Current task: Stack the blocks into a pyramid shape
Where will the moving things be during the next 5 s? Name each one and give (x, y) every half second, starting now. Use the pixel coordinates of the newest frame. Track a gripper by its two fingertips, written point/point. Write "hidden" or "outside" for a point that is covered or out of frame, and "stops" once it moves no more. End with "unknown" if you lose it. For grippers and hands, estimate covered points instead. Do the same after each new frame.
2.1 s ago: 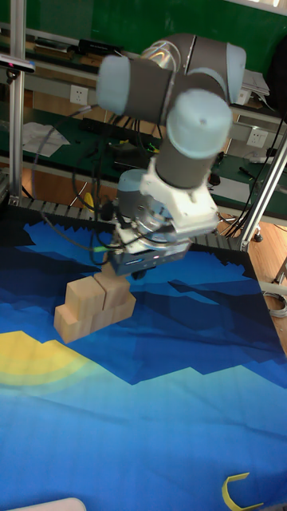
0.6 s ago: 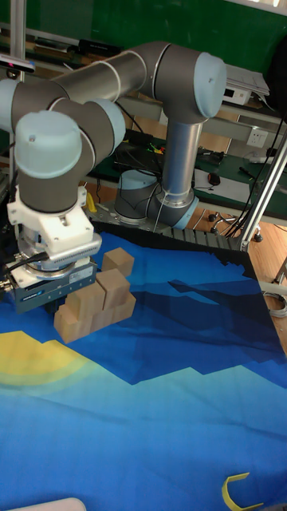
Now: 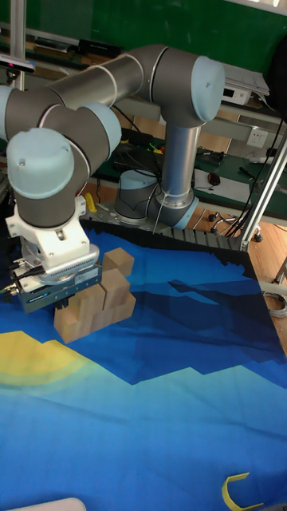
robot gripper: (60, 308)/(65, 307) (59, 305)/(64, 303) (60, 302)/(65, 300) (62, 300)/(67, 298) (65, 299)/(70, 297) (67, 298)/(72, 296) (64, 297)/(69, 295) (70, 304)/(75, 303) (82, 310)/(88, 308) (99, 313)/(104, 311) (106, 309)/(111, 307)

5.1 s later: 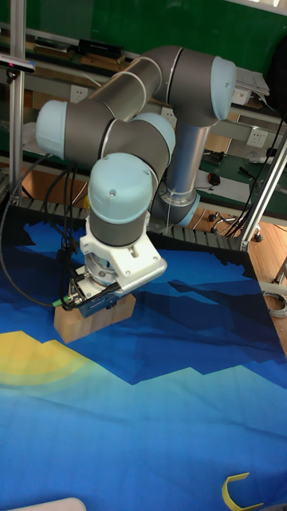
robot gripper: (107, 308)/(112, 306) (105, 306)/(110, 304) (103, 304)/(108, 301) (101, 301)/(106, 299) (109, 299)/(114, 297) (117, 297)/(122, 295) (126, 295)/(131, 292) (130, 298)/(135, 296) (131, 304)/(136, 301) (133, 299)/(138, 298) (136, 295)/(141, 294)

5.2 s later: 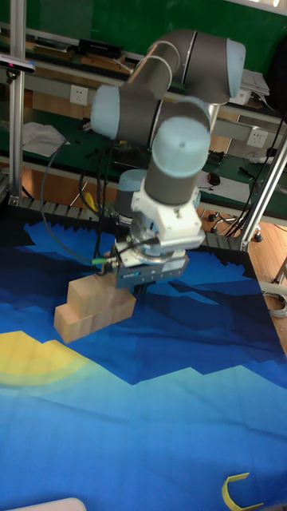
robot gripper: (137, 293)/(142, 292) (136, 298)/(141, 297) (134, 303)/(140, 302) (135, 306)/(141, 306) (145, 305)/(151, 305) (154, 304)/(160, 304) (161, 302)/(167, 301) (158, 292)/(164, 291) (151, 283)/(156, 283) (141, 276)/(146, 276) (133, 270)/(138, 270)

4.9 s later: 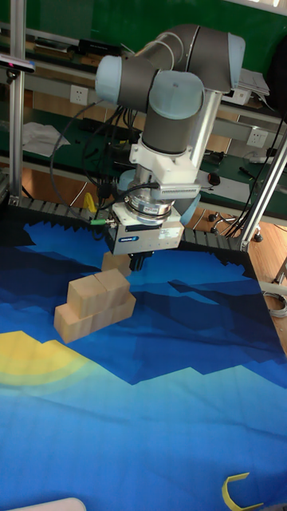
robot gripper: (133, 270)/(138, 270) (137, 272)/(142, 272) (136, 268)/(142, 268) (128, 258)/(133, 258) (123, 256)/(128, 256) (122, 252)/(127, 252) (125, 243)/(130, 243) (126, 247)/(130, 246) (126, 251)/(131, 250) (126, 254)/(131, 252) (123, 253)/(127, 252)

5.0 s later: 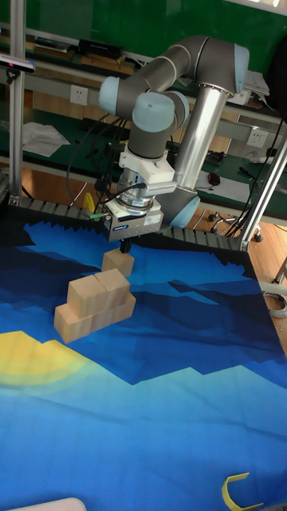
robot gripper: (123, 253)/(127, 252) (132, 250)/(136, 249) (128, 250)/(132, 249) (125, 250)/(130, 249) (125, 249)/(130, 248) (126, 248)/(130, 247) (126, 247)/(131, 246) (128, 246)/(132, 246) (126, 245)/(131, 244) (124, 244)/(129, 243) (121, 242)/(125, 242)

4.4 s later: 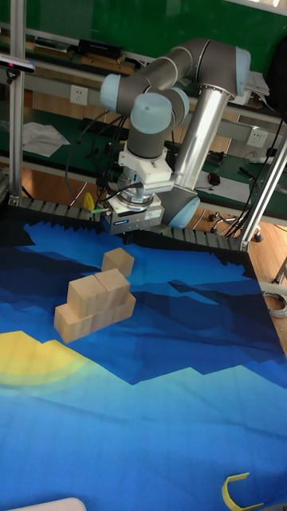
robot gripper: (125, 244)/(130, 243) (121, 243)/(126, 242) (122, 241)/(126, 241) (128, 240)/(133, 240) (123, 238)/(128, 237) (119, 236)/(124, 236) (118, 238)/(123, 238) (119, 239)/(124, 239) (120, 240)/(125, 239) (122, 240)/(127, 240) (124, 241)/(129, 240)

